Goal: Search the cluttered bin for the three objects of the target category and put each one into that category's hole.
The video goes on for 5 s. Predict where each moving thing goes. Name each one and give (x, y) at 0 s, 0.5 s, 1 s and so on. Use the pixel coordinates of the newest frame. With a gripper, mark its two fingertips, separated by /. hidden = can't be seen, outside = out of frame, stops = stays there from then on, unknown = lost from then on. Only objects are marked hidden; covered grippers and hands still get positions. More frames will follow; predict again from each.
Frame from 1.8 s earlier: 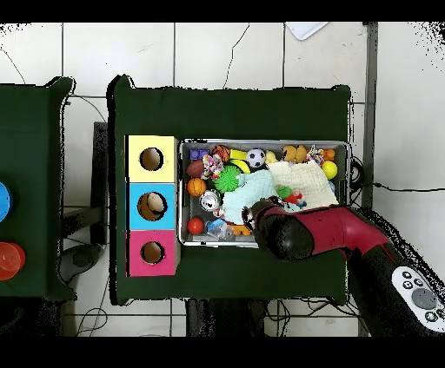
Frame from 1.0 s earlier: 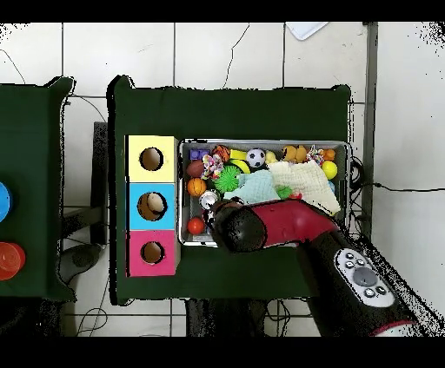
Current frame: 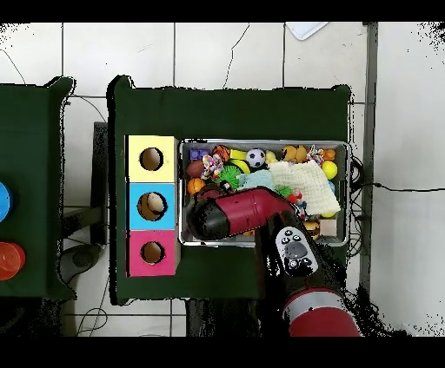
robot gripper: (204, 197)/(229, 192) (221, 191)/(243, 187) (222, 186)/(245, 182) (217, 188)/(241, 184) (212, 192)/(236, 188) (209, 192)/(233, 188) (206, 189)/(229, 186) (202, 183)/(225, 180) (199, 174)/(223, 171) (199, 174)/(222, 171) (202, 174)/(218, 171)

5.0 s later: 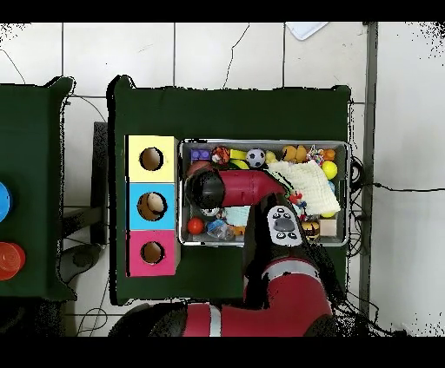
multicolored rope toy: hidden hidden hidden hidden (151, 166) (151, 163) (153, 160) (153, 158) (151, 157) stops
robot gripper: (202, 174)/(218, 171) (204, 175)/(215, 173) (195, 172)/(206, 170) (156, 172)/(168, 170) (144, 169)/(155, 167) (146, 164)/(158, 162) (148, 162)/(161, 160) (149, 161)/(173, 158) (160, 157)/(186, 155) (171, 158)/(199, 157) (176, 160)/(204, 160)

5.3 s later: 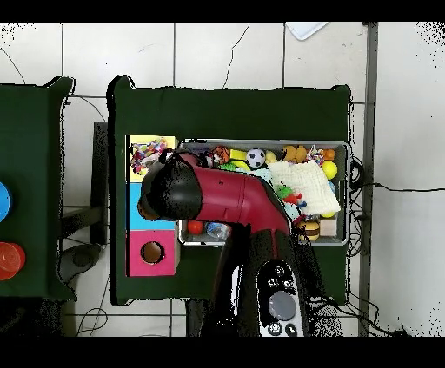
robot gripper: (172, 160)/(200, 162) (161, 168)/(189, 169) (144, 173)/(174, 173) (137, 177)/(165, 176) (143, 177)/(170, 177) (140, 178)/(166, 178) (133, 189)/(161, 190) (130, 190)/(158, 191) (128, 177)/(158, 177) (132, 166)/(161, 167) (138, 165)/(165, 165)

